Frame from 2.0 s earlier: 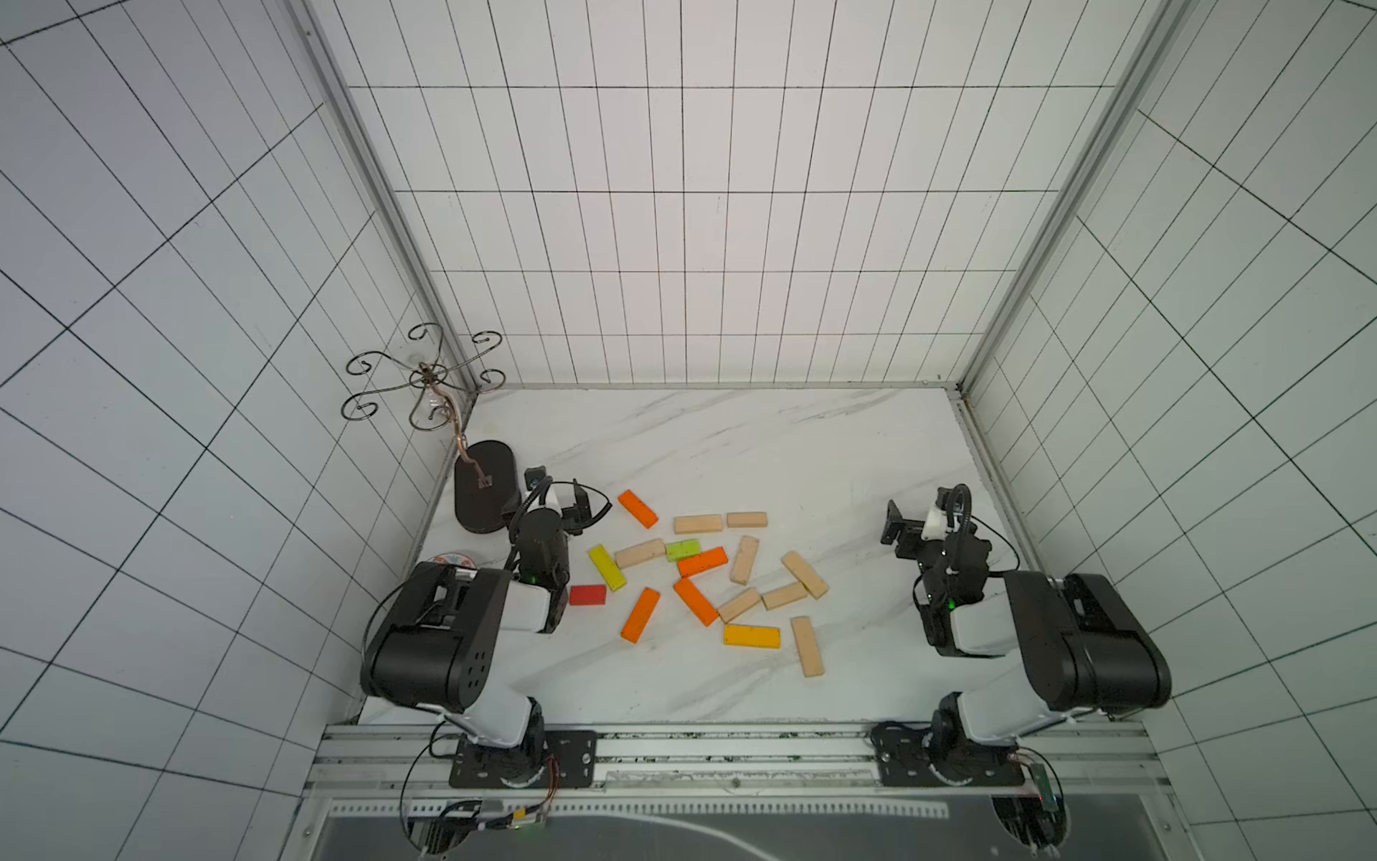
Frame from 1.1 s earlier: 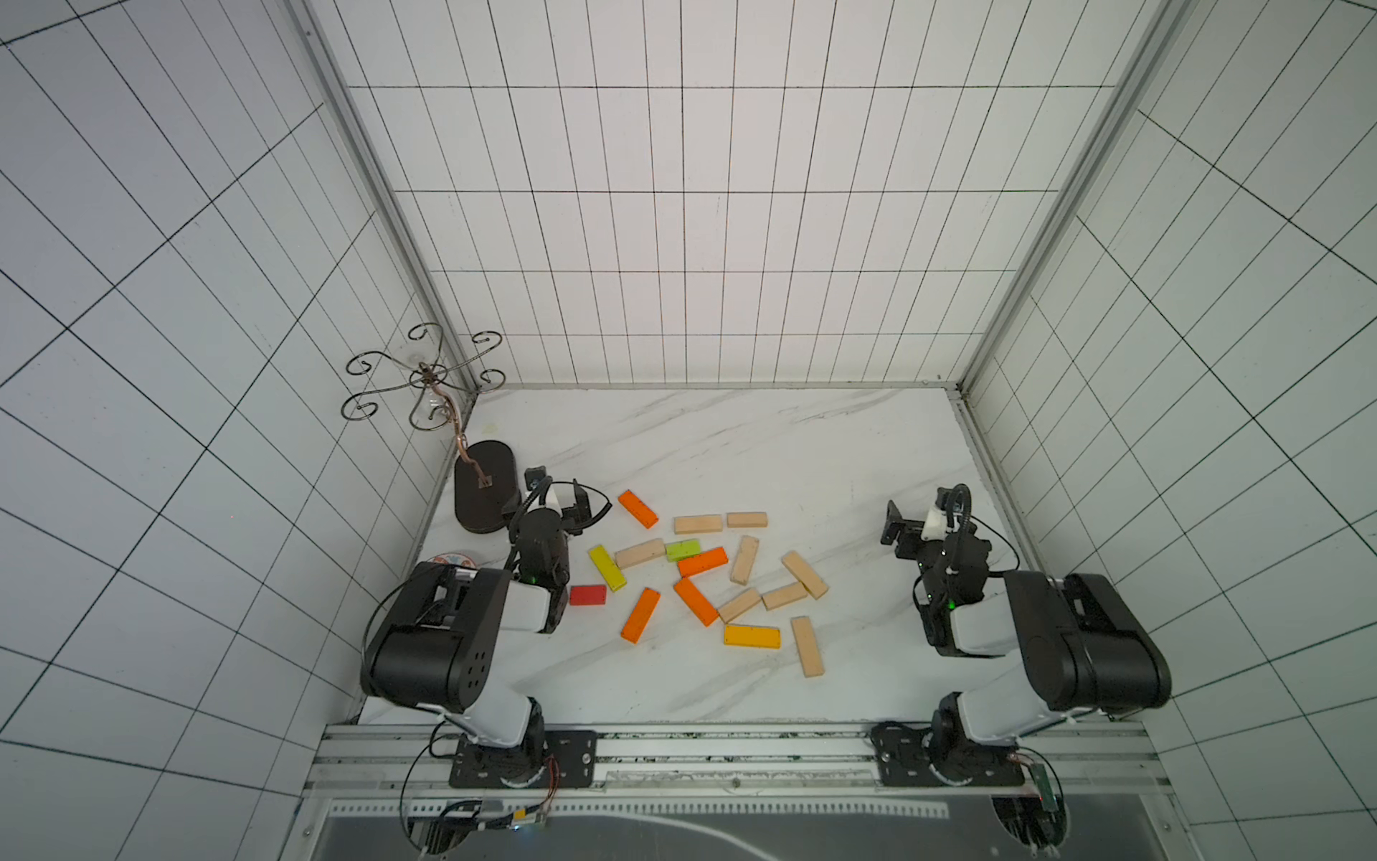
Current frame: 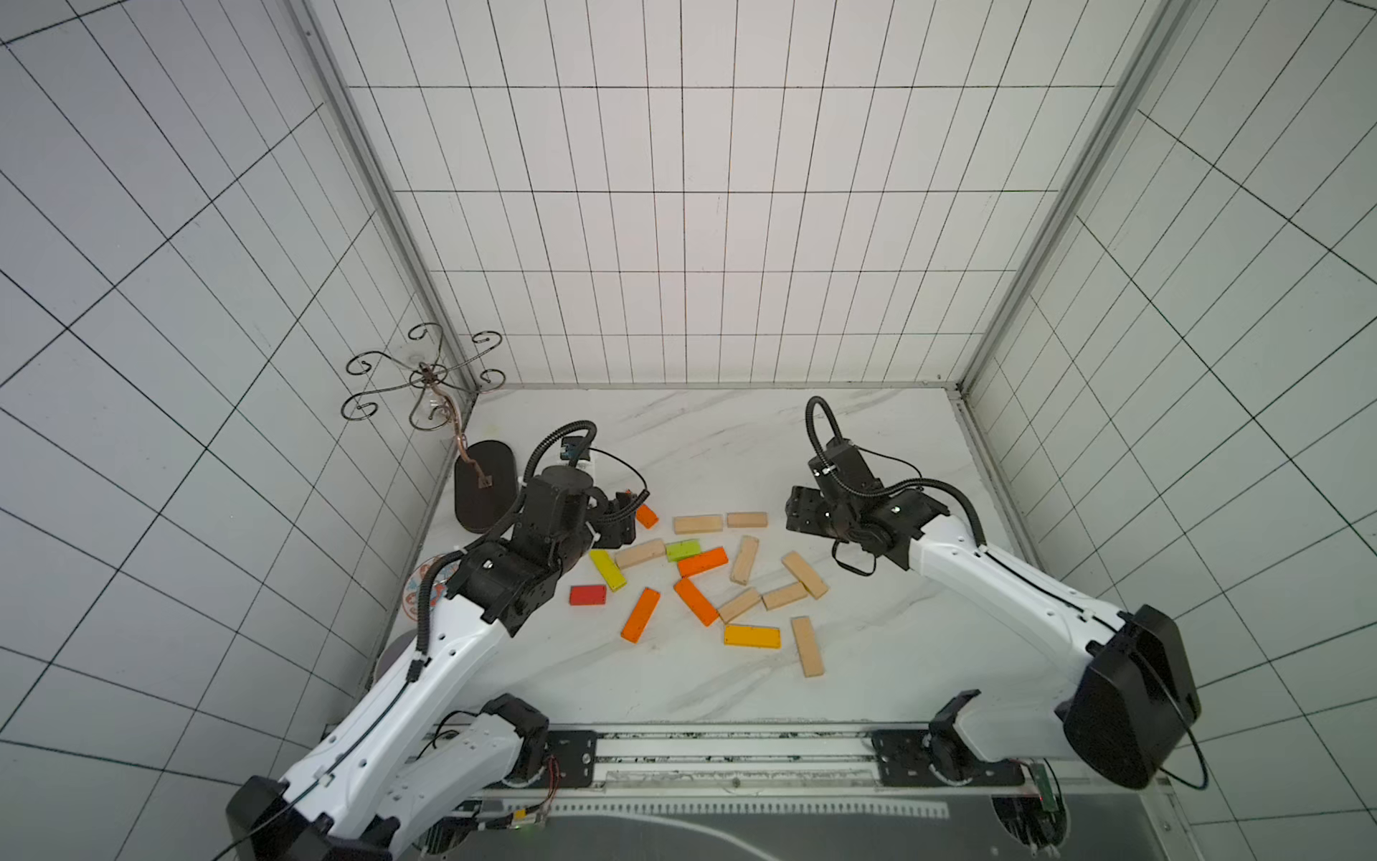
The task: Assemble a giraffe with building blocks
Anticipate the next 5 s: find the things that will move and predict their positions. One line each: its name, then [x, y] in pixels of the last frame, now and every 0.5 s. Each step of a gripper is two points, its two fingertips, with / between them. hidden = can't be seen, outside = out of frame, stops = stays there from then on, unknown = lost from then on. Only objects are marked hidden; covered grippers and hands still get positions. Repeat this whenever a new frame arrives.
green block: [682, 549] [682, 549] [682, 549] hidden hidden hidden hidden hidden hidden hidden [770, 448]
left gripper: [609, 508]/[643, 502] [589, 555]/[622, 560] [577, 566]/[607, 568] [574, 568]/[605, 570] [579, 563]/[610, 564] [583, 558]/[615, 559] [602, 547]/[632, 550] [635, 533]/[658, 541] [667, 519]/[684, 532] [666, 524]/[681, 541] [665, 530]/[677, 550]
right gripper: [790, 506]/[824, 512] [734, 581]/[768, 579] [682, 553]/[716, 547] [665, 553]/[699, 545] [676, 529]/[709, 523] [687, 506]/[718, 502] [709, 476]/[739, 475] [732, 462]/[762, 461] [755, 448]/[785, 448] [764, 438]/[796, 439] [774, 429]/[807, 431]

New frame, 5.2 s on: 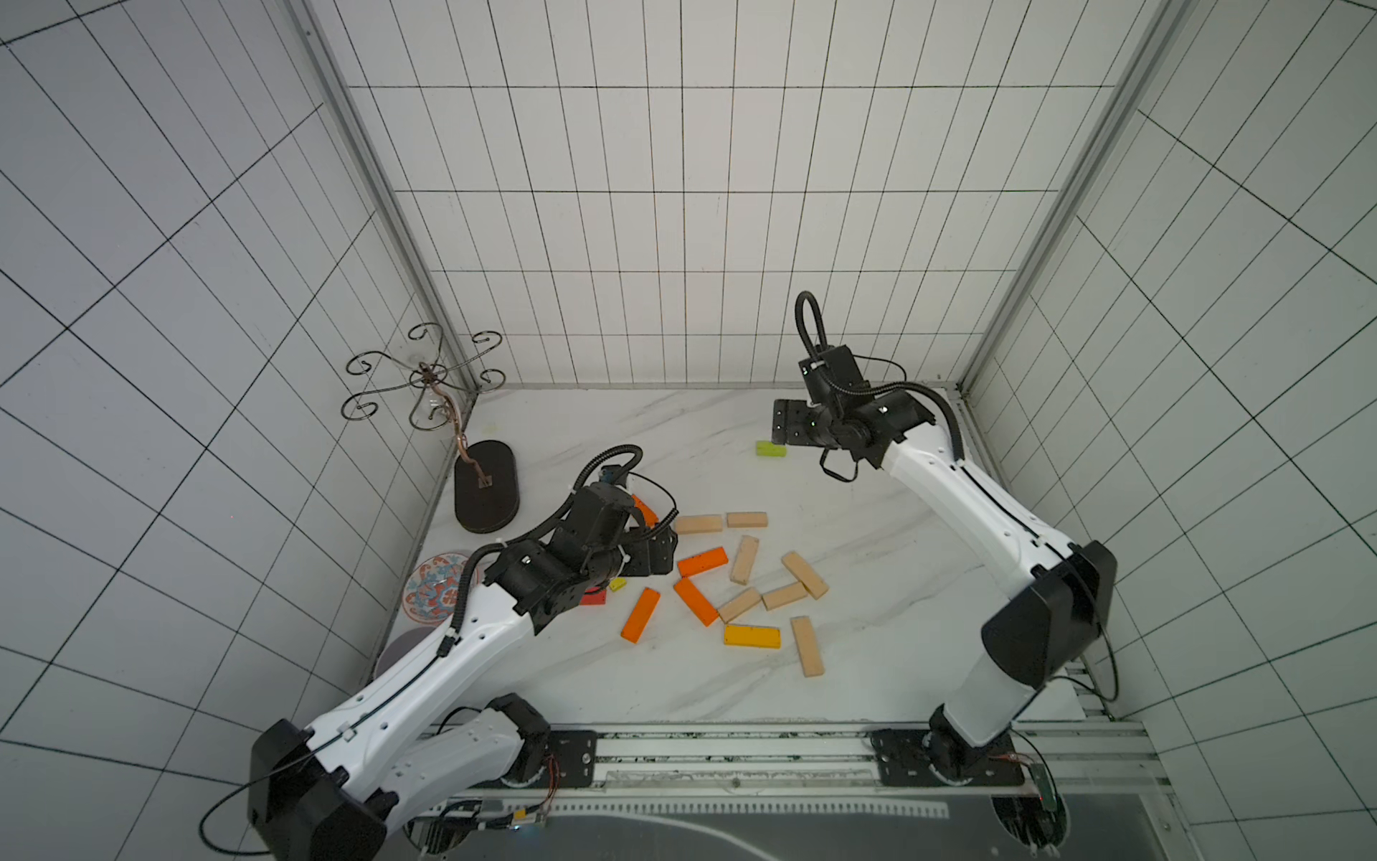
plain wooden block: [805, 575] [805, 575] [805, 575] [806, 575] [815, 560] [826, 530] [821, 508] [821, 507] [820, 505] [807, 480] [796, 463]
left gripper: [665, 532]/[676, 553] [688, 564]/[691, 588] [700, 567]/[702, 593] [704, 568]/[706, 594] [707, 568]/[710, 593] [707, 564]/[710, 588] [700, 550]/[702, 573] [700, 541]/[703, 566] [701, 535]/[704, 560] stops
right gripper: [777, 426]/[811, 428] [790, 553]/[824, 551] [786, 568]/[821, 563] [792, 573]/[818, 566] [804, 555]/[825, 551] [814, 521]/[836, 521] [810, 499]/[832, 499] [810, 504]/[832, 504] [810, 507]/[831, 507] [797, 482]/[817, 482] [787, 464]/[807, 464]

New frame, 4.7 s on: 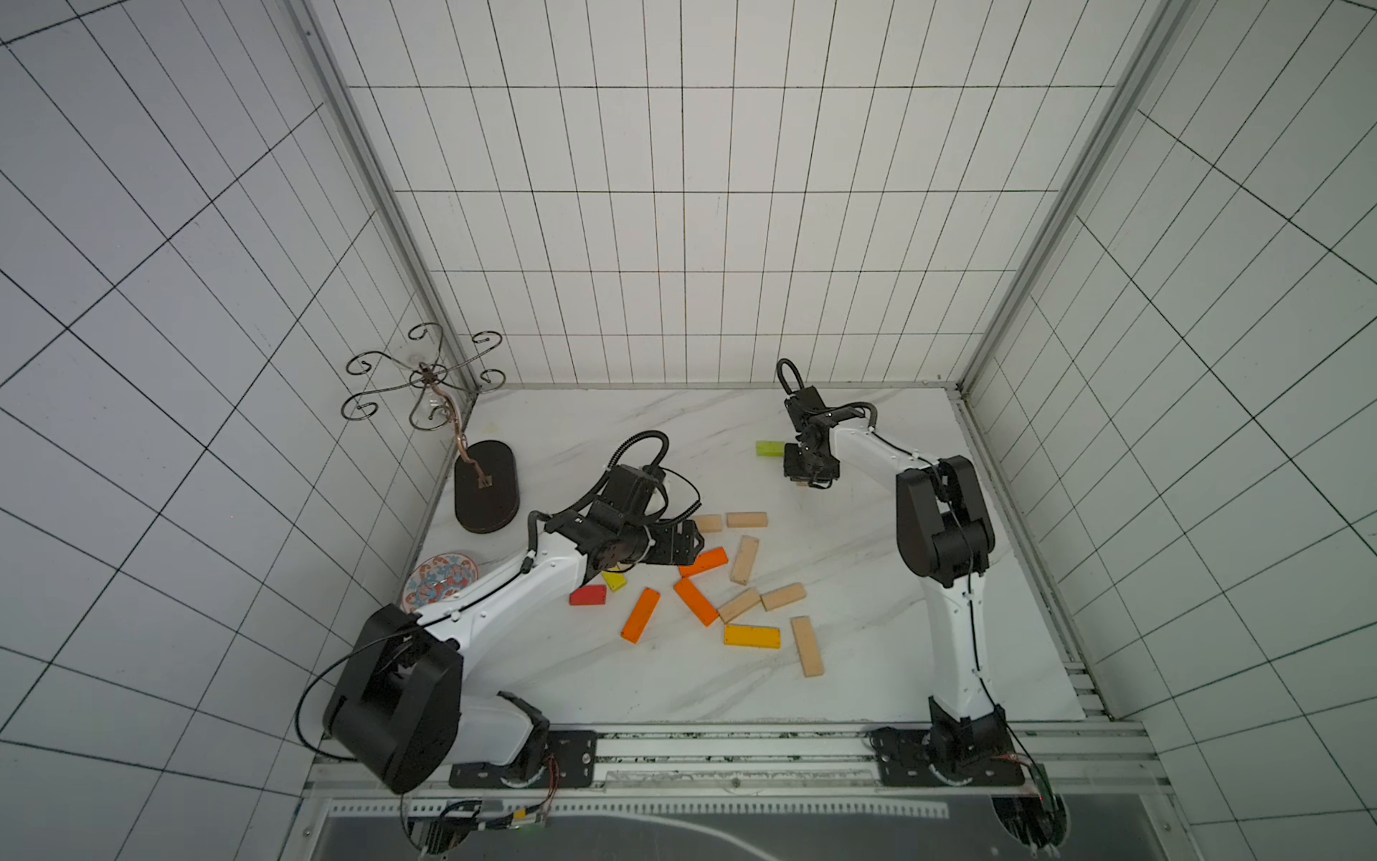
left gripper: [697, 530]/[699, 553] [697, 530]/[699, 553] [697, 530]/[699, 553] [696, 528]/[698, 552] [695, 527]/[697, 551] [684, 527]/[686, 551] [685, 539]/[688, 563] [700, 558]/[701, 582] stops
right gripper: [790, 467]/[809, 467] [785, 461]/[805, 461] [779, 458]/[805, 458] [776, 460]/[806, 460] [772, 461]/[807, 461] [781, 421]/[816, 421] [795, 480]/[824, 474] [784, 525]/[806, 506] [764, 547]/[779, 521] [753, 538]/[766, 512] [746, 531]/[755, 511]

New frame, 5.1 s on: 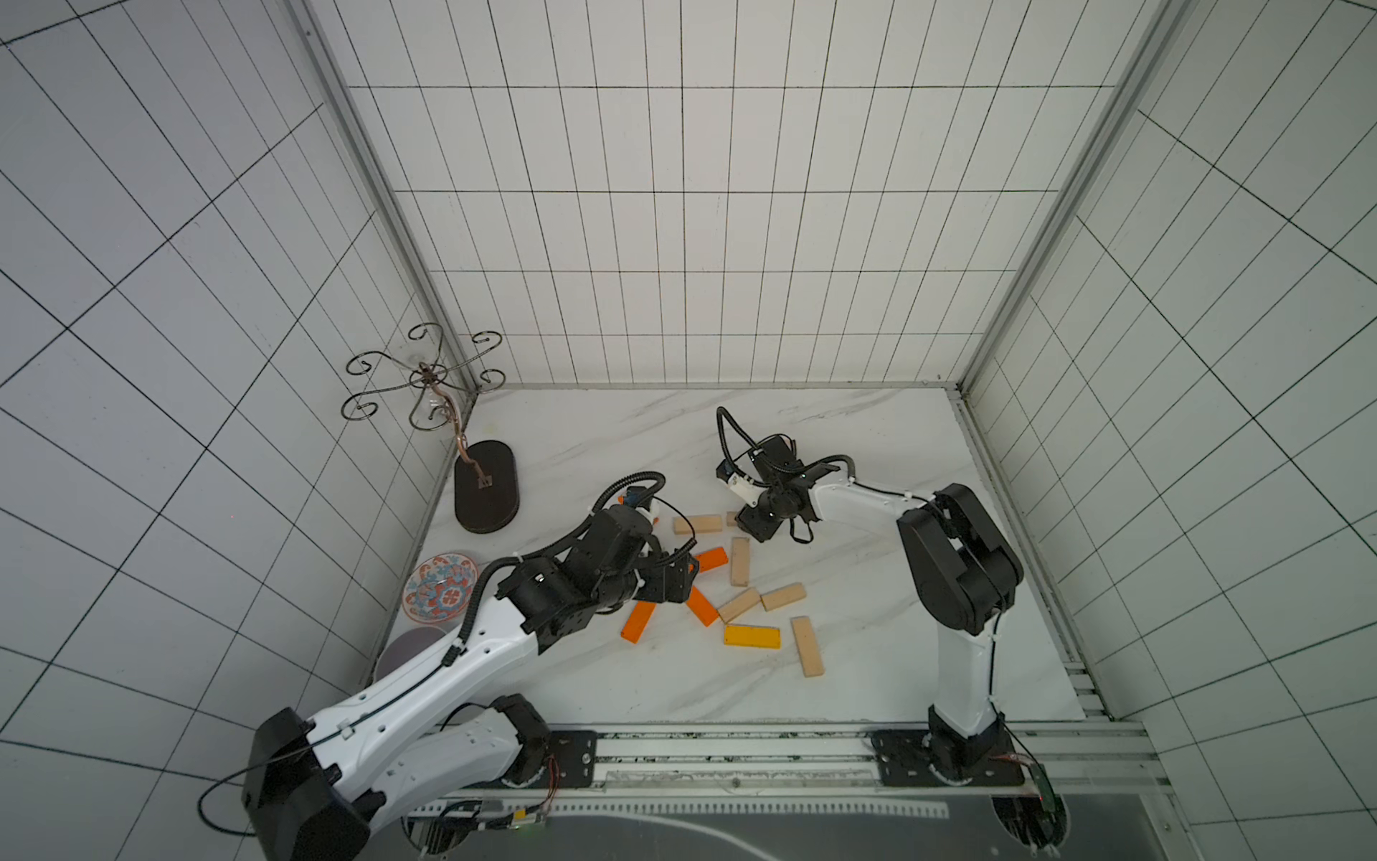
left gripper: [693, 562]/[693, 585] [691, 557]/[691, 581] [706, 545]/[706, 568] [701, 534]/[704, 557] [701, 531]/[703, 554] [700, 528]/[702, 550] stops
right gripper: [744, 530]/[753, 510] [760, 521]/[777, 508] [788, 517]/[809, 514] [788, 519]/[809, 517] [788, 518]/[810, 516] [789, 517]/[811, 515] [791, 512]/[813, 510] [790, 500]/[810, 498] stops

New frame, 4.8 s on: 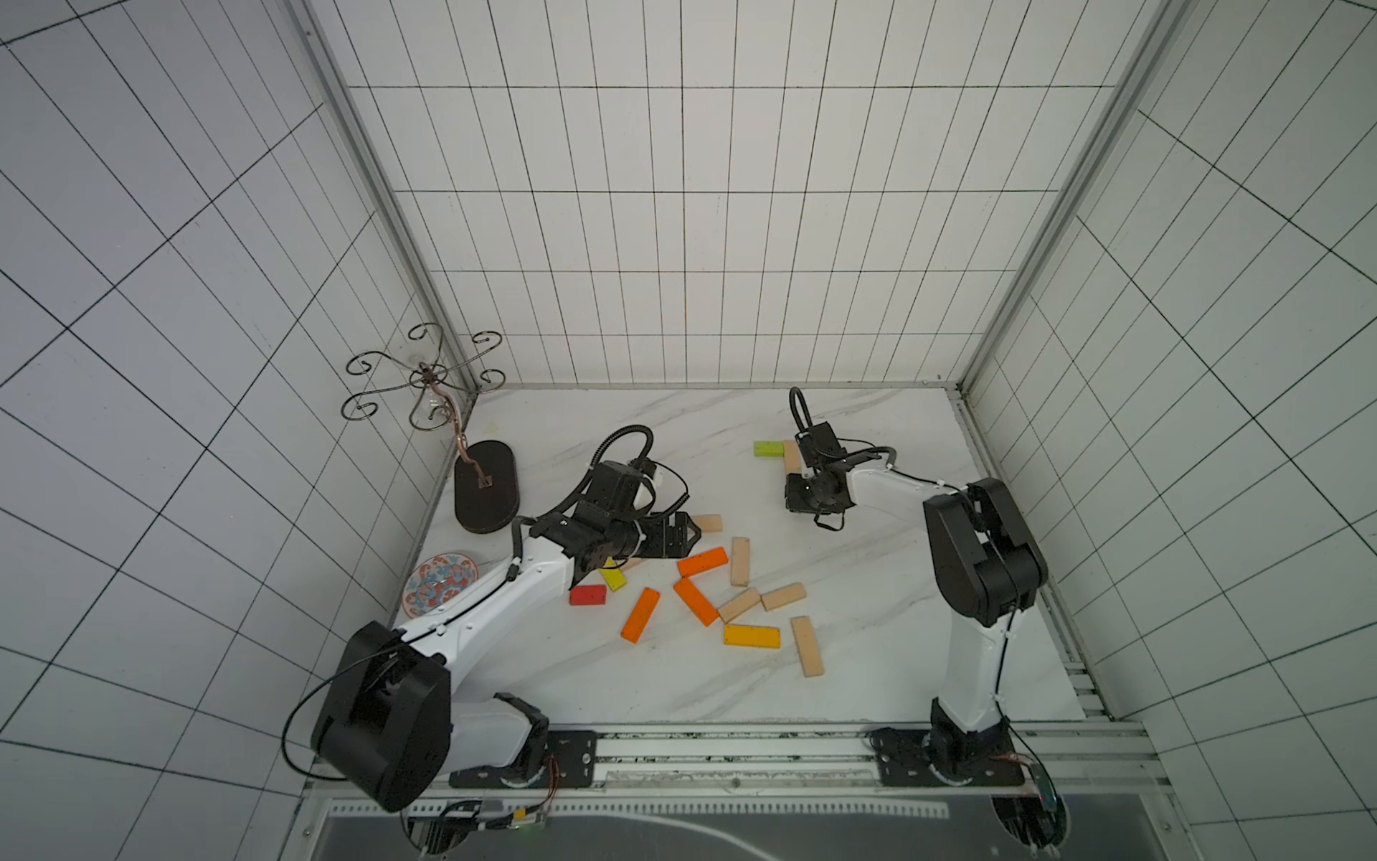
plain wooden block: [697, 523] [697, 523] [697, 523] [697, 523] [697, 523] [697, 523] [699, 521] [751, 499] [806, 504] [810, 533] [806, 545]
left gripper: [695, 523]/[697, 545] [690, 523]/[693, 545] [682, 523]/[683, 545] [673, 527]/[673, 548] [669, 538]/[669, 557] [669, 540]/[669, 560] [671, 540]/[671, 560] [676, 536]/[676, 555] [695, 537]/[695, 555] [715, 545]/[715, 560] [719, 544]/[719, 558]
right gripper: [788, 495]/[811, 493] [788, 487]/[816, 485] [782, 462]/[811, 456] [745, 484]/[767, 468] [715, 532]/[729, 507] [705, 537]/[717, 513] [704, 533]/[713, 514] [750, 515]/[766, 503] [800, 523]/[822, 517] [803, 549]/[824, 546] [798, 557]/[819, 554]

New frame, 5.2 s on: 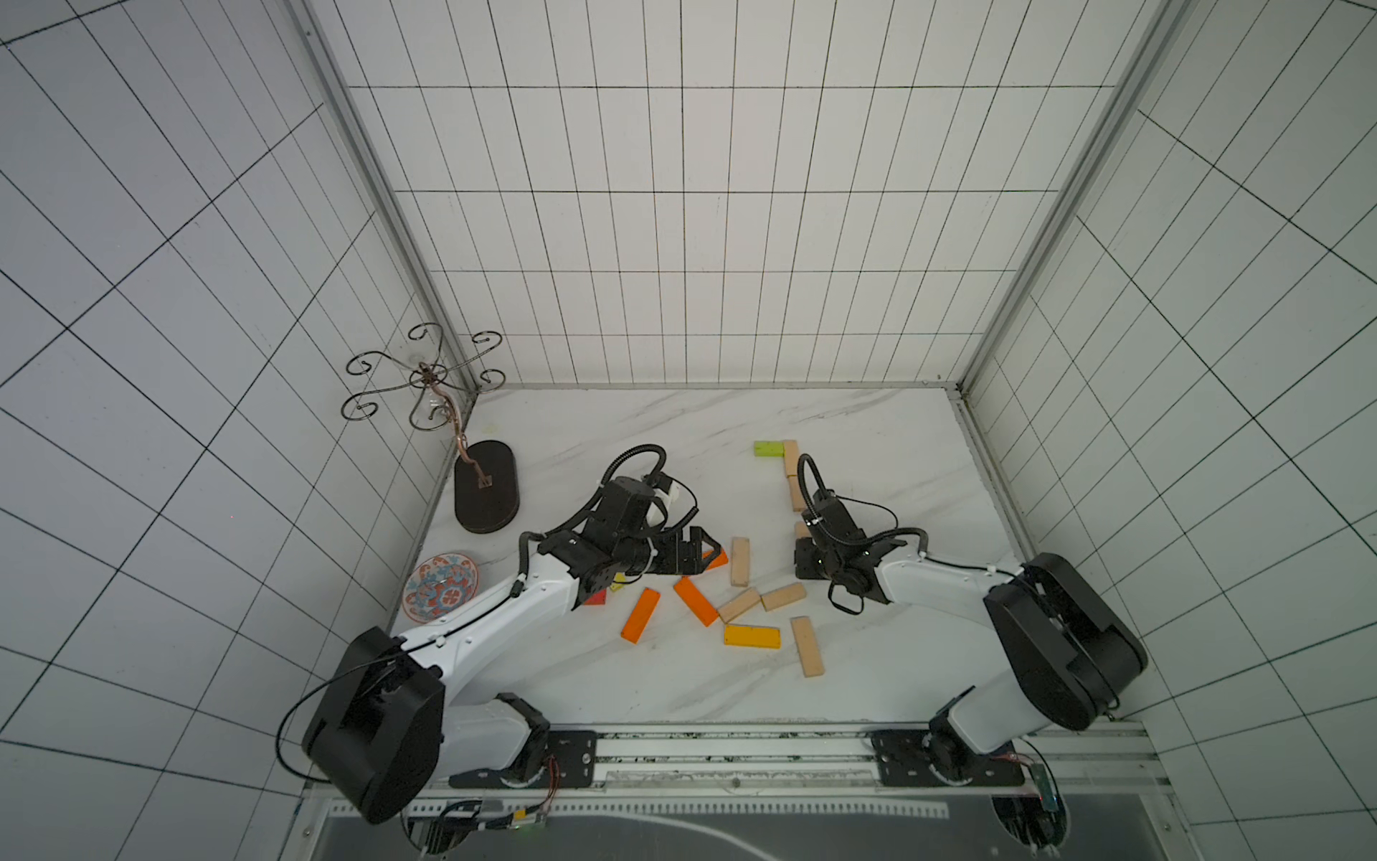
right gripper: [796, 557]/[818, 555] [796, 555]/[818, 553] [796, 555]/[819, 553] [796, 554]/[816, 552] [796, 551]/[815, 549] [796, 549]/[815, 546] [796, 546]/[815, 544] [794, 545]/[815, 543] [801, 541]/[822, 539] [812, 534]/[833, 534] [824, 527]/[843, 530]

